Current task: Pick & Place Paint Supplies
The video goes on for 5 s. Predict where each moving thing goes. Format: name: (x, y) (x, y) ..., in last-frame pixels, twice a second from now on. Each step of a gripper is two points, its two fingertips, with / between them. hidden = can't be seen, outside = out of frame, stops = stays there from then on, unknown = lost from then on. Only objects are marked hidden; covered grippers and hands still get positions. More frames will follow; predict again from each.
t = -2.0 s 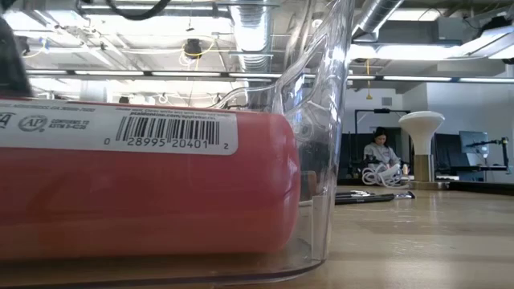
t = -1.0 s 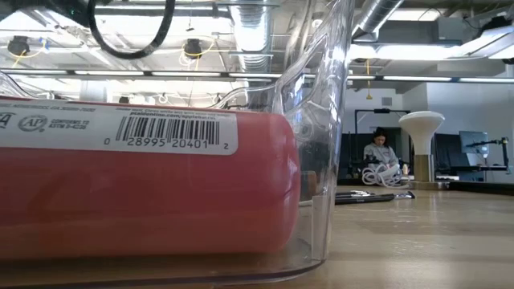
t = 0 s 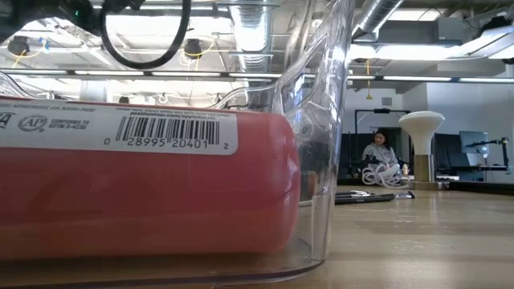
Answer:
robot's left gripper: outside outside outside outside outside outside outside outside outside outside (197, 0)/outside
robot's right gripper: outside outside outside outside outside outside outside outside outside outside (326, 17)/(328, 40)

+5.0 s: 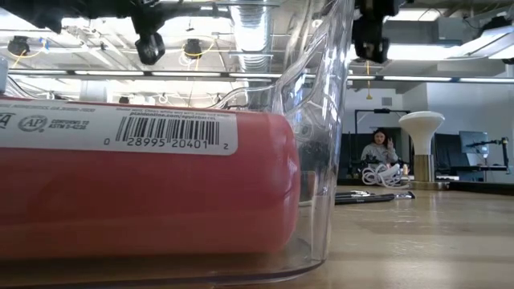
clear plastic bin: (165, 144) (165, 144) (165, 144) (165, 144) (165, 144) (165, 144) (160, 144) (139, 144) (126, 144) (120, 144) (120, 144)
red paint bottle: (146, 180) (146, 180) (146, 180) (146, 180) (146, 180) (146, 180) (141, 180) (116, 180) (99, 180) (92, 180) (92, 180)
robot's left gripper: (197, 0)/outside (193, 13)/outside (194, 14)/outside (192, 11)/outside (192, 12)/outside (192, 12)/outside (192, 12)/outside (195, 22)/(193, 5) (205, 42)/(205, 25) (247, 46)/(247, 36) outside
robot's right gripper: (326, 17)/(328, 40) (333, 119)/(334, 129) (285, 129)/(286, 135) (305, 154)/(302, 156) (317, 152)/(316, 157) (333, 134)/(326, 144) (316, 105)/(309, 121) (279, 76)/(274, 96) (297, 93)/(294, 110) (342, 67)/(340, 79) outside

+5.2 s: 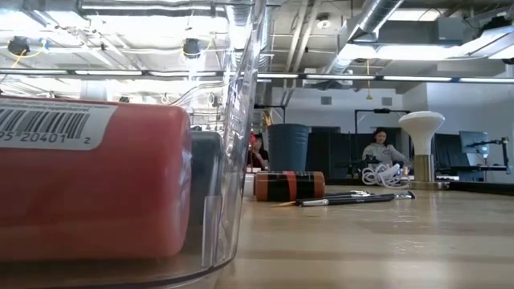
robot's left gripper: outside outside outside outside (271, 3)/(271, 3) outside outside outside outside outside outside
robot's right gripper: outside outside outside (426, 54)/(419, 58) (448, 114)/(431, 123) (386, 76)/(379, 107) (362, 71)/(360, 93) (400, 140)/(393, 148) (420, 178)/(408, 181) (417, 202)/(403, 204) (413, 206)/(400, 206)

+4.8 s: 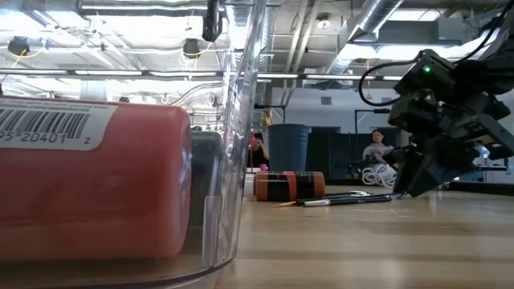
black paintbrush with dark bristles: (357, 197) (357, 197) (356, 195) (365, 150) (342, 92) (317, 86) (311, 109) (298, 114) hidden hidden hidden
robot's left gripper: outside outside outside outside outside (268, 15)/(268, 15) (255, 9)/(255, 9) (234, 7)/(234, 7) stops
robot's right gripper: (415, 203)/(401, 204) (408, 207)/(399, 206) (407, 208)/(406, 208) (398, 162)/(398, 162) (364, 76)/(364, 76) (338, 73)/(338, 73) (322, 90)/(322, 90) (312, 91)/(312, 91) (307, 90)/(305, 88) (312, 70)/(307, 67) (355, 9)/(347, 25)

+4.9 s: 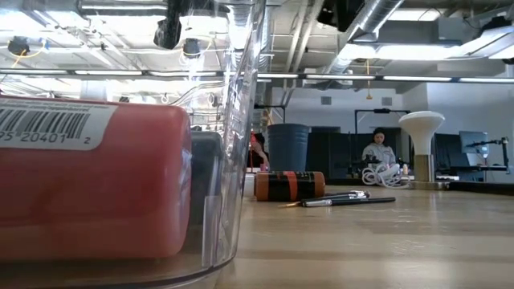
robot's left gripper: (235, 5)/(235, 5) outside outside outside outside outside outside stops
robot's right gripper: (351, 15)/(342, 31) outside outside outside outside outside outside outside outside outside outside

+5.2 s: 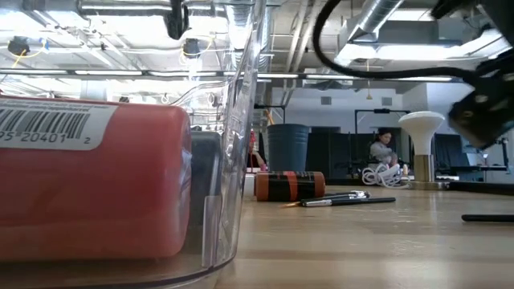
slim black-handled paintbrush: (488, 218) (472, 210) (480, 202) (485, 201) stops
robot's left gripper: outside outside outside outside outside outside outside outside outside outside (234, 10)/(234, 10)
robot's right gripper: outside (492, 229)/(492, 229) (402, 208)/(402, 208) (403, 94)/(403, 94) outside outside outside outside outside outside outside

